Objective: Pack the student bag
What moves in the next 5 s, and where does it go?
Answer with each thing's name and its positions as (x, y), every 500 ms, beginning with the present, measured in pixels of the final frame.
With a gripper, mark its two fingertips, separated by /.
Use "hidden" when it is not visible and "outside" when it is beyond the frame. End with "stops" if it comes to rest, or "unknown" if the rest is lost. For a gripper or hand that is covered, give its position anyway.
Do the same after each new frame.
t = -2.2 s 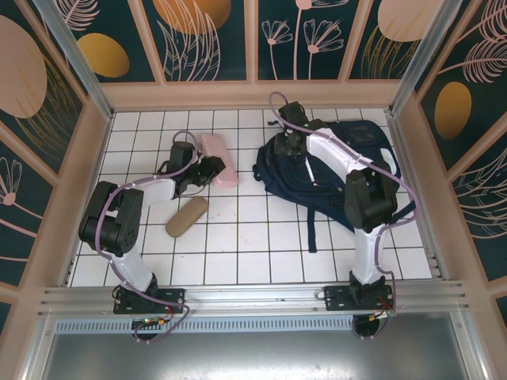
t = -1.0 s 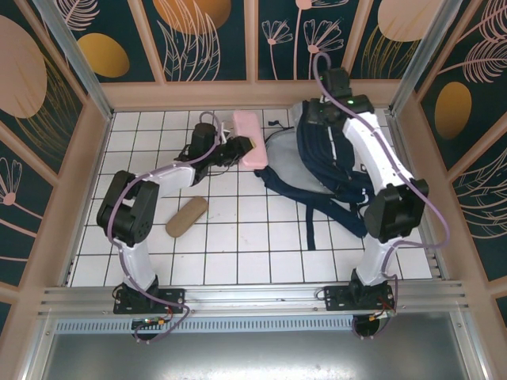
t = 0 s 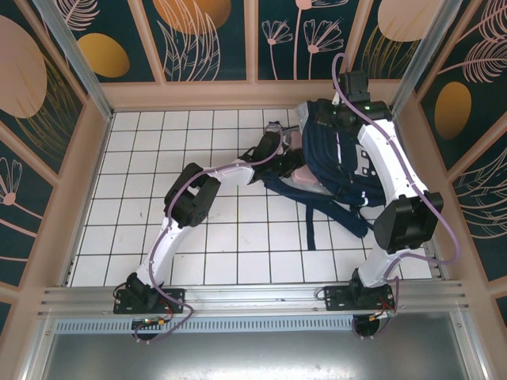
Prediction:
brown glasses case: hidden hidden (187, 217) (187, 217) (187, 217) (188, 217) (189, 217) (191, 215) (211, 188) (257, 152) (274, 149)
robot's left gripper: (300, 167)/(309, 160) (287, 164)/(305, 155) (249, 158)/(269, 149) (198, 183)/(225, 183) (183, 205)/(210, 208) (176, 211)/(202, 212) (179, 219)/(200, 215) (183, 219)/(199, 215) (205, 191)/(220, 186) (255, 155)/(268, 150) (273, 151)/(284, 145)
robot's right gripper: (324, 116)/(324, 116) (323, 115)/(324, 115) (318, 120)/(318, 120) (310, 125)/(310, 125) (308, 126)/(309, 126) (308, 126)/(308, 126) (308, 126)/(308, 126) (308, 127)/(308, 127) stops

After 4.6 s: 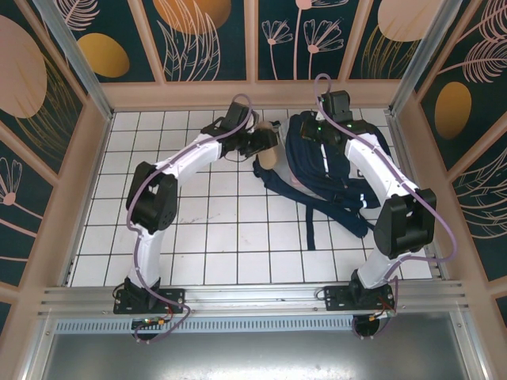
pink pencil case: (301, 158) (301, 158) (302, 160) (302, 160) hidden hidden (278, 169) hidden hidden hidden hidden
brown glasses case: (266, 145) (276, 150) (278, 158) (278, 158) (278, 158) (267, 164) (250, 174) (236, 187) (248, 189) (260, 192) (282, 193)
navy blue backpack: (328, 167) (328, 167) (328, 168) (328, 168) (328, 169) (317, 168) (299, 167) (280, 164) (275, 161) (270, 157) (267, 156)
robot's left gripper: (261, 149)/(274, 143) (272, 155)/(284, 149) (268, 162)/(287, 154) (259, 147)/(276, 143) (255, 149)/(266, 149) (256, 152)/(256, 152) (224, 160)/(224, 160) (216, 177)/(216, 177) (219, 182)/(219, 182) (228, 192)/(229, 192) (278, 205)/(278, 205)
robot's right gripper: (305, 129)/(305, 129) (305, 129)/(305, 130) (305, 129)/(305, 130) (306, 131)/(306, 131) (304, 135)/(305, 135) (293, 139)/(294, 139) (254, 134)/(254, 134) (245, 150)/(252, 149) (291, 187)/(306, 196) (297, 178)/(306, 186) (298, 150)/(306, 156)

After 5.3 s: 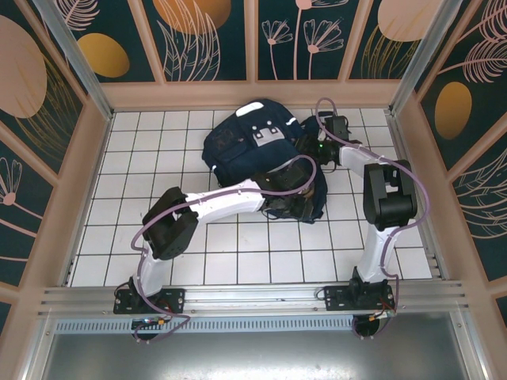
brown glasses case: (303, 192) (303, 192) hidden hidden hidden hidden hidden (322, 177) stops
navy blue backpack: (267, 158) (267, 159) (269, 158) (270, 157) (274, 157) (282, 156) stops
robot's left gripper: (293, 208)/(305, 212) (277, 184)/(298, 188) (215, 172)/(233, 169) (229, 169)/(231, 168) (240, 179)/(243, 177) (239, 181)/(248, 175) (235, 199)/(243, 193) (237, 198)/(245, 192) (237, 193)/(245, 187) (267, 149)/(276, 148) (294, 157)/(304, 161)
robot's right gripper: (298, 146)/(308, 153) (310, 152)/(325, 160) (299, 191)/(314, 200) (309, 188)/(318, 194) (327, 155)/(335, 161) (321, 156)/(331, 164) (320, 188)/(326, 195) (321, 171)/(321, 171) (319, 154)/(319, 155) stops

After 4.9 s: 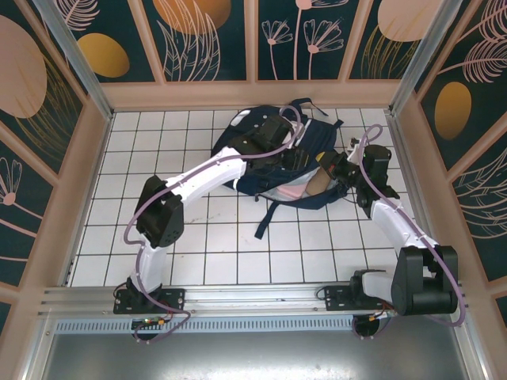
pink pencil case: (298, 178) (298, 178) (297, 178) (295, 175) (293, 173) (291, 172) (289, 171) (287, 171) (287, 170) hidden hidden
brown glasses case: (322, 177) (322, 177) (321, 178) (319, 178) (316, 176) (313, 175) (310, 174) (310, 172) (311, 172) hidden hidden
navy blue backpack: (279, 155) (278, 155) (278, 155) (279, 154) (278, 152) (276, 151) (274, 151) (273, 150) stops
robot's left gripper: (293, 155)/(302, 158) (294, 156)/(310, 165) (303, 164)/(304, 165) (284, 139)/(284, 139) (279, 134)/(279, 134) (278, 129)/(278, 129) (279, 130)/(279, 130) (276, 128)/(277, 128) (266, 131)/(280, 133) (219, 166)/(234, 162) (220, 181)/(231, 171)
robot's right gripper: (318, 157)/(318, 157) (318, 158)/(318, 158) (318, 159)/(319, 160) (322, 159)/(322, 159) (322, 165)/(332, 173) (312, 164)/(321, 171) (293, 160)/(303, 169) (308, 172)/(317, 179) (318, 169)/(329, 177) (306, 174)/(318, 180) (271, 185)/(285, 186)

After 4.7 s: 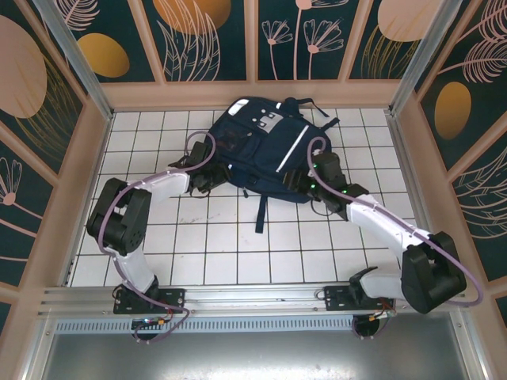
navy blue backpack: (270, 148) (271, 148) (273, 148) (273, 148) (273, 148) (272, 148) (268, 148) (251, 148) (251, 148) (251, 148) (246, 149)
robot's left gripper: (213, 183)/(226, 176) (228, 174)/(229, 173) (230, 175)/(231, 175) (231, 177)/(231, 177) (231, 176)/(231, 176) (230, 176)/(230, 176) (220, 173)/(220, 173) (197, 172)/(205, 161) (238, 189)/(245, 177) (253, 190)/(257, 181) (242, 187)/(242, 186)
robot's right gripper: (288, 179)/(300, 182) (265, 190)/(278, 189) (253, 201)/(263, 198) (247, 198)/(256, 196) (247, 193)/(249, 192) (253, 193)/(254, 192) (282, 196)/(283, 196) (285, 193)/(286, 193) (266, 198)/(267, 197) (267, 197)/(268, 196) (277, 193)/(278, 193)

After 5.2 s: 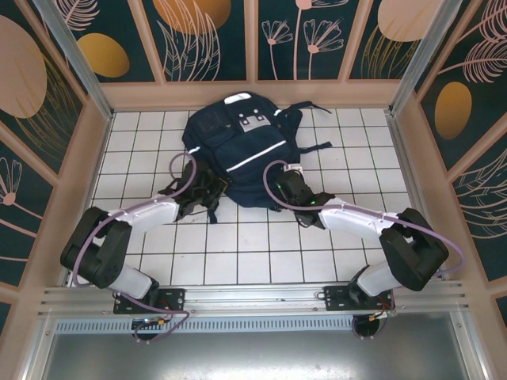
navy blue backpack: (243, 150) (238, 152) (235, 153) (235, 153) (235, 153) (235, 153) (232, 154) (225, 159) (234, 159) (247, 157) (260, 156)
robot's left gripper: (223, 186)/(223, 186) (184, 178)/(190, 167) (232, 188)/(238, 175) (250, 192)/(254, 178) (245, 197)/(248, 182) (246, 202)/(250, 188) (238, 194)/(238, 194) (196, 192)/(196, 192) (196, 194)/(196, 194) (220, 187)/(220, 187) (241, 191)/(248, 179)
robot's right gripper: (285, 190)/(286, 190) (269, 188)/(271, 188) (269, 188)/(270, 188) (268, 188)/(269, 188) (268, 188)/(269, 187) (267, 188)/(268, 188) (268, 188)/(269, 188) (274, 176)/(275, 176) (276, 170)/(277, 170) (290, 162)/(291, 162) (310, 151)/(311, 151)

